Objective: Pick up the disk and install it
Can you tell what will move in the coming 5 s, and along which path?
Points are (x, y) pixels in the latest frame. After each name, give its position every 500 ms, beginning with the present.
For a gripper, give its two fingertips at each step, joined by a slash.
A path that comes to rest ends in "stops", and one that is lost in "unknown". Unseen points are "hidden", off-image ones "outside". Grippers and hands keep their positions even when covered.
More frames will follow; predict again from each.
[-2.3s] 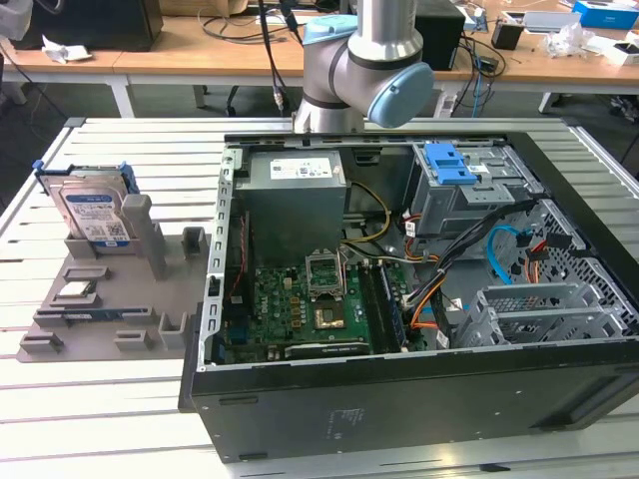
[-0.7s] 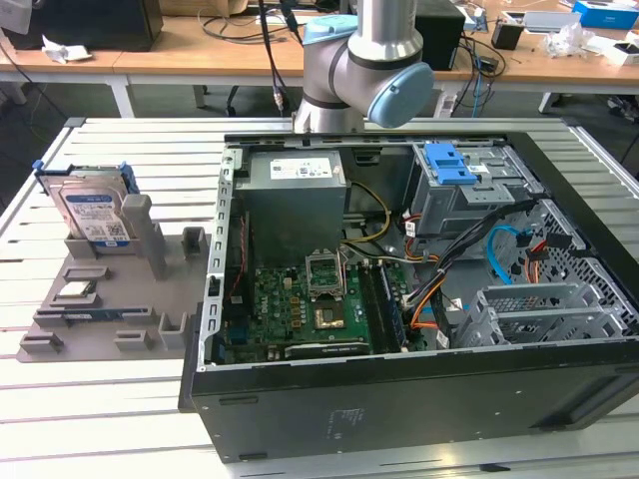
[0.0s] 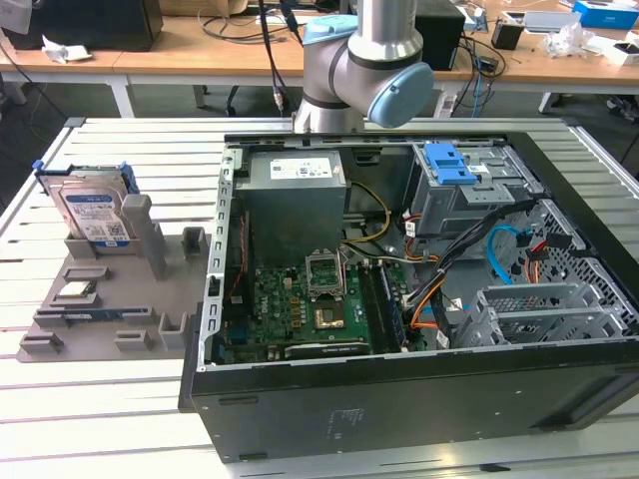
gripper: outside outside (1, 143)/outside (8, 138)/outside (10, 137)/outside (17, 135)/outside (27, 132)/outside (66, 152)/(41, 180) (68, 154)/(46, 182) (72, 157)/(53, 184) (74, 162)/(59, 189)

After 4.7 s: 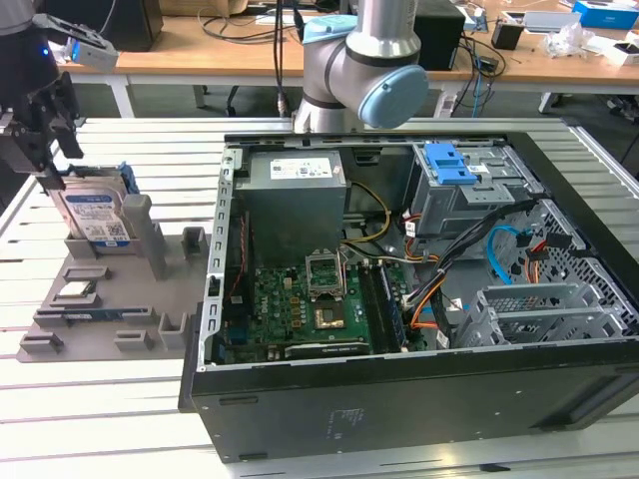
gripper: (73, 159)/(55, 187) (77, 163)/(62, 191) (79, 168)/(65, 195) (80, 171)/(65, 198) (80, 174)/(65, 202) (80, 174)/(65, 202) (82, 179)/(68, 207) (82, 179)/(68, 207) (81, 186)/(71, 204) stops

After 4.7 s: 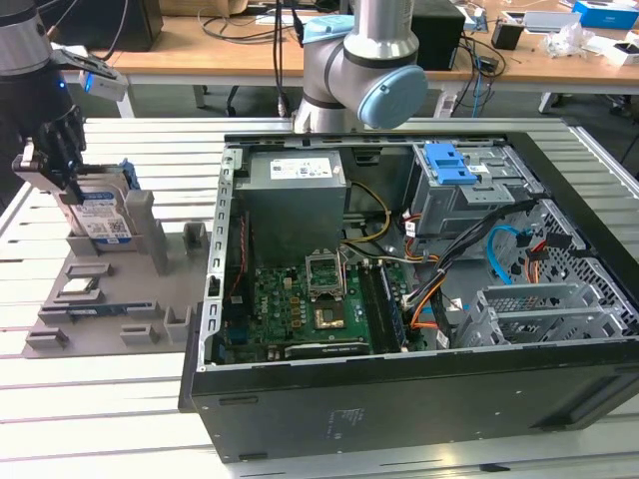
hard disk in blue caddy: (96, 204) (96, 204) (95, 203) (95, 201) (93, 198) (92, 194) (90, 189) (87, 183) (84, 175) (81, 167) (78, 158)
gripper: (80, 188)/(73, 202) (80, 188)/(73, 202) (80, 188)/(73, 202) (78, 185)/(71, 198) (76, 181)/(69, 195) (75, 179)/(68, 192) (72, 173)/(65, 186) (68, 164)/(61, 177) (65, 156)/(57, 169) (61, 148)/(53, 161) (57, 137)/(48, 150)

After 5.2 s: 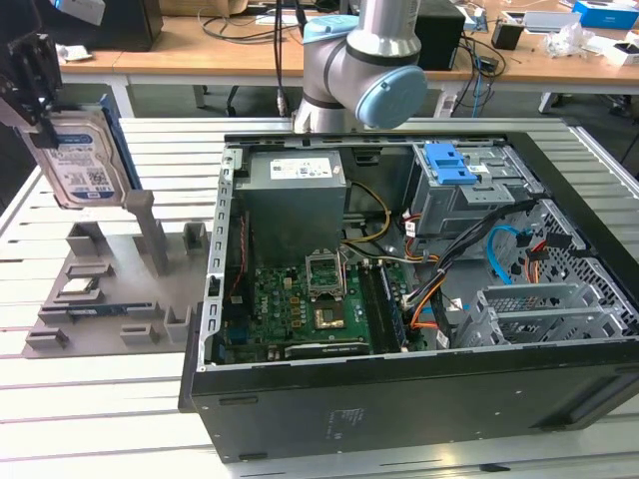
hard disk in blue caddy: (76, 154) (72, 141) (66, 126) (60, 110) (51, 87) (43, 67) (38, 52) (33, 37) (28, 22) (23, 7) (25, 4)
gripper: (55, 133)/(46, 146) (50, 121)/(41, 133) (42, 103)/(33, 115) (36, 88)/(26, 100) (27, 67)/(16, 78) (17, 45)/(5, 56) (8, 25)/outside outside outside outside outside

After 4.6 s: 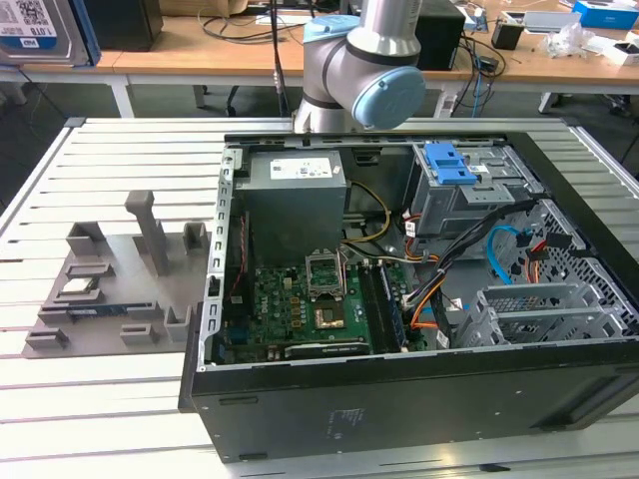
hard disk in blue caddy: (22, 4) (26, 4) (30, 3) (34, 3) (60, 3) (92, 3) (124, 4) (154, 4) (178, 4) (201, 4) (224, 4)

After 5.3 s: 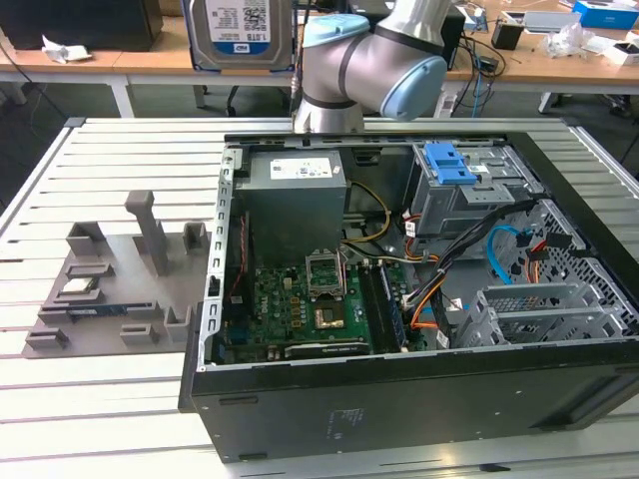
hard disk in blue caddy: (239, 4) (256, 4) (276, 4) (298, 5) (318, 6) (336, 7) (352, 8) (367, 9) (379, 10) (391, 11) (406, 13)

